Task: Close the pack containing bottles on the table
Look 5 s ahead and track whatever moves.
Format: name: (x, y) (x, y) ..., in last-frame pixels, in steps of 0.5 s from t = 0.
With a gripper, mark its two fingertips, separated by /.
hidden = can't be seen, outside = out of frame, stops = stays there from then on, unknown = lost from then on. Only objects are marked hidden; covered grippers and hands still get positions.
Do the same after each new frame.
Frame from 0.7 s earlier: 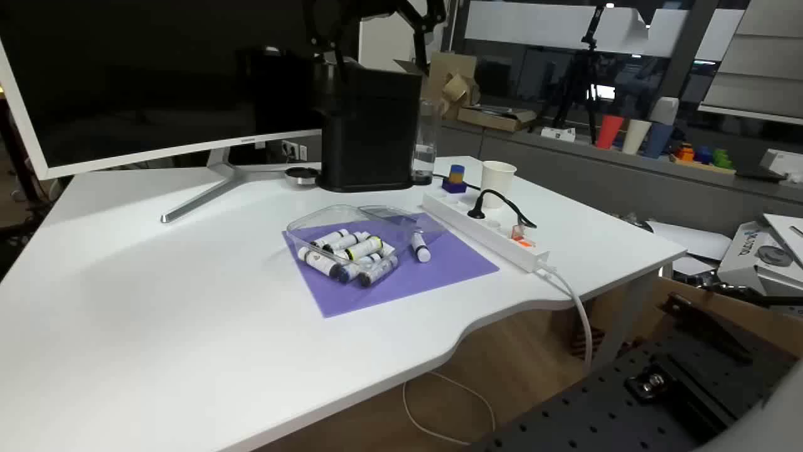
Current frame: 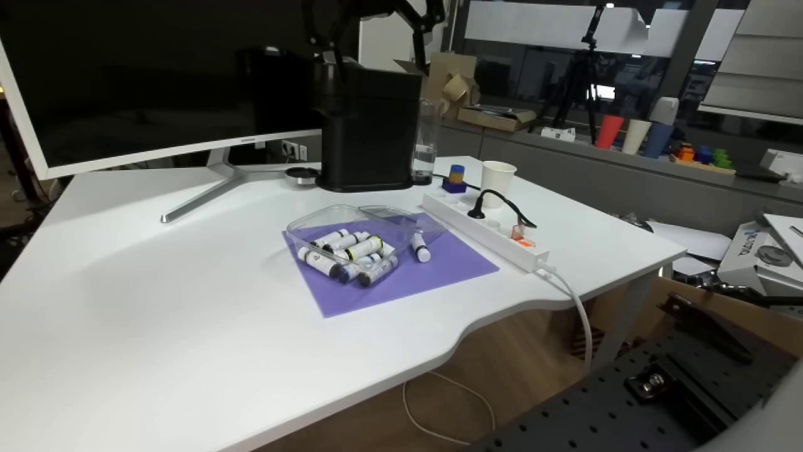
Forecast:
gripper: (416, 67)/(347, 81) (433, 85)/(368, 86) (479, 141)/(425, 124) (486, 175)/(445, 148) (458, 163)/(419, 132) (428, 148)/(395, 115) (455, 166)/(424, 134) (466, 181)/(434, 151) (482, 201)/(447, 176) (452, 205)/(418, 182) (442, 212)/(408, 188)

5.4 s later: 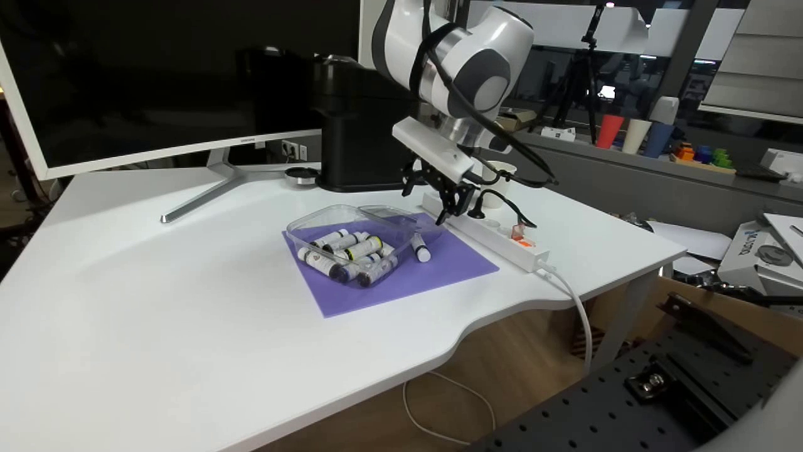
clear plastic hinged pack of small bottles: (364, 241) (364, 241) (364, 241) (364, 241) (364, 241) (361, 239) (355, 232) (355, 222) (353, 216) (349, 217) (345, 218)
gripper: (439, 222)/(408, 197) (443, 237)/(413, 210) (446, 237)/(416, 209) (445, 240)/(416, 213) (432, 234)/(404, 206) (418, 234)/(390, 205) (409, 220)/(378, 192) (404, 201)/(366, 180) (401, 185)/(358, 170) (388, 187)/(344, 177) (370, 190)/(324, 189)

